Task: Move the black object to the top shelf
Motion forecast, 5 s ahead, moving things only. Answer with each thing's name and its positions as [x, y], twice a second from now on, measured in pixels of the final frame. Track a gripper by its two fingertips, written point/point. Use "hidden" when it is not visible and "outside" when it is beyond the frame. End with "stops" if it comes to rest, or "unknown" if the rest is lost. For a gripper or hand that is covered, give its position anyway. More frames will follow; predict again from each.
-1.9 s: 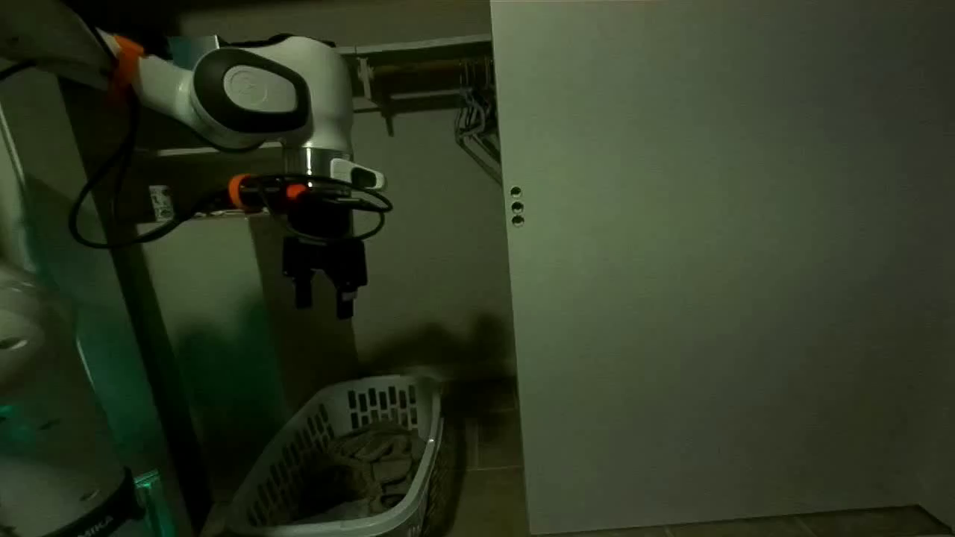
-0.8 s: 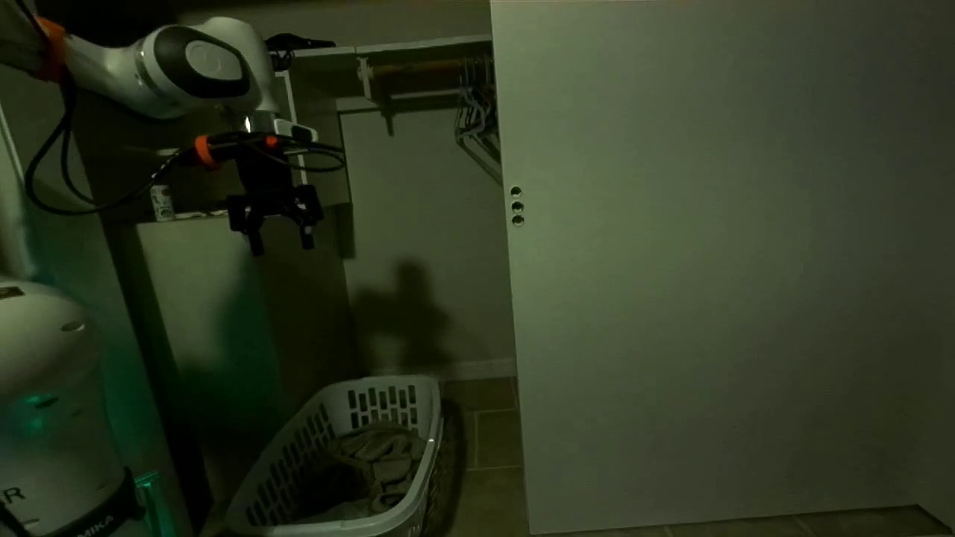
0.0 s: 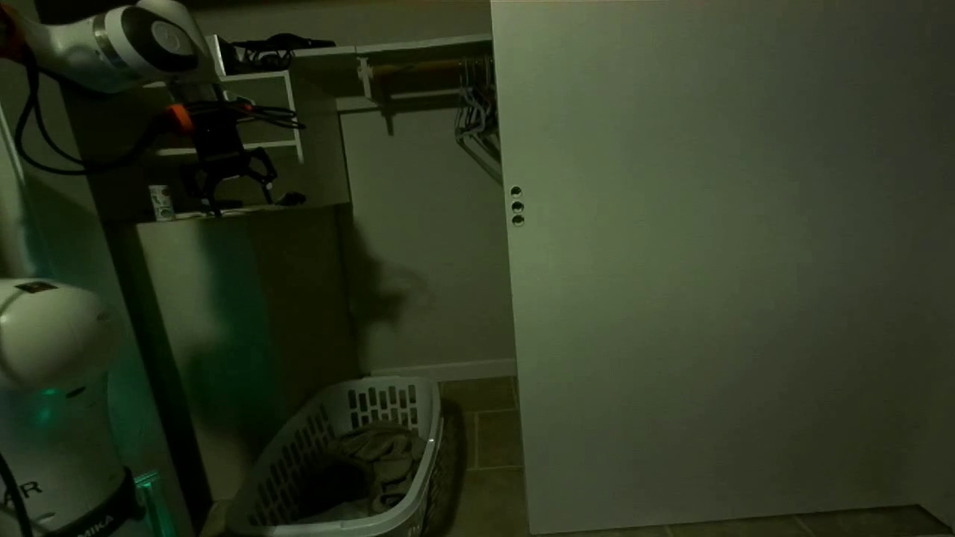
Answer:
gripper: [271, 203]/[225, 215] [272, 203]/[226, 215] [255, 192]/[212, 202] [257, 186]/[218, 195] [260, 183]/[224, 190] [261, 183]/[224, 190] [261, 185]/[224, 188] [278, 186]/[245, 187] [282, 184]/[251, 183] [285, 190]/[255, 189] [290, 191]/[260, 190]

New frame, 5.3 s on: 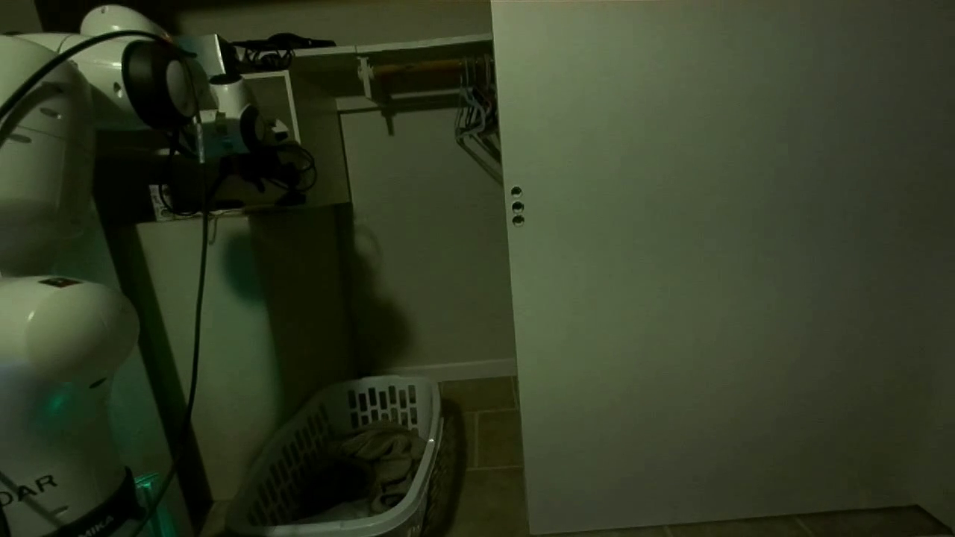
small black object: [291, 198] [291, 198] [291, 198] [291, 198] [292, 193] [279, 188] [263, 184] [254, 162] [236, 136] [235, 119] [250, 118]
gripper: [293, 192]/[264, 190] [297, 195]/[269, 193] [298, 198]/[279, 197] [293, 200]/[289, 200] [291, 191]/[291, 191] [279, 188]/[279, 188] [260, 186]/[259, 186] [257, 161]/[257, 161] [235, 132]/[235, 132] [238, 111]/[237, 111] [255, 117]/[255, 117]

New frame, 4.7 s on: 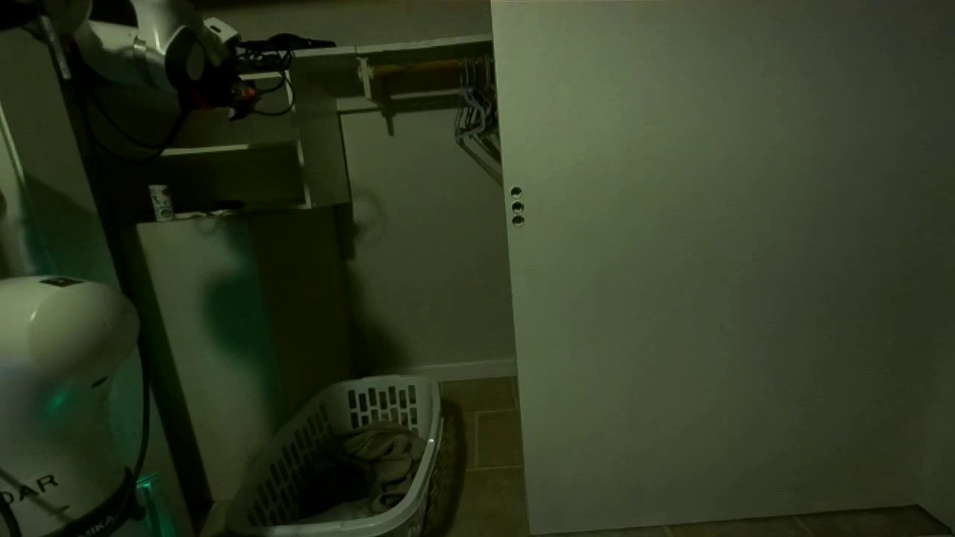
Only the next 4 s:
small black object: [239, 115] [256, 119] [263, 126] [266, 131] [271, 134] [278, 135] stops
gripper: [243, 111]/[243, 111] [260, 118]/[260, 119] [265, 126]/[265, 126] [266, 131]/[266, 131] [271, 134]/[271, 134] [279, 135]/[273, 135] [284, 128]/[261, 129] [279, 120]/[248, 122] [267, 119]/[235, 123]

